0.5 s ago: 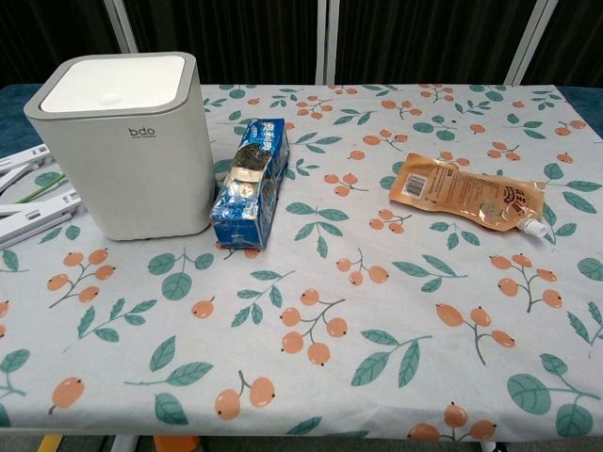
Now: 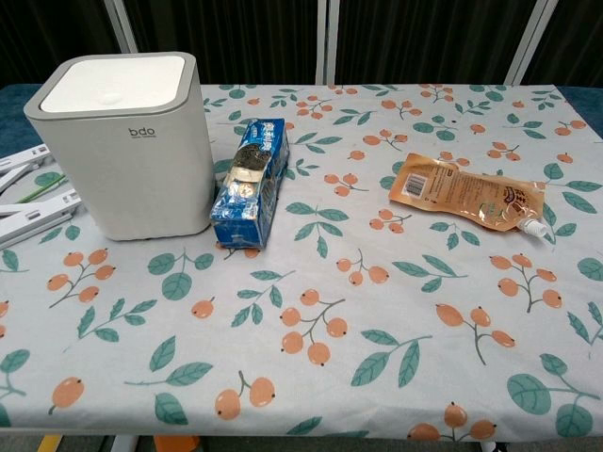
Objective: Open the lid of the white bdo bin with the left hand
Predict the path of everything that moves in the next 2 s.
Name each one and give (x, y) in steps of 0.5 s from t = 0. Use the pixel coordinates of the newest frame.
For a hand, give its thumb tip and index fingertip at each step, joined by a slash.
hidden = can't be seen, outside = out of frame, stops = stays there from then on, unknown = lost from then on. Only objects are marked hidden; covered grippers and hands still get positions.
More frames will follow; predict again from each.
white bin lid: (114, 84) (114, 84) (114, 84) (122, 85) (120, 48)
left robot hand: outside outside (48, 153)/(118, 65) (62, 189)/(132, 102) outside

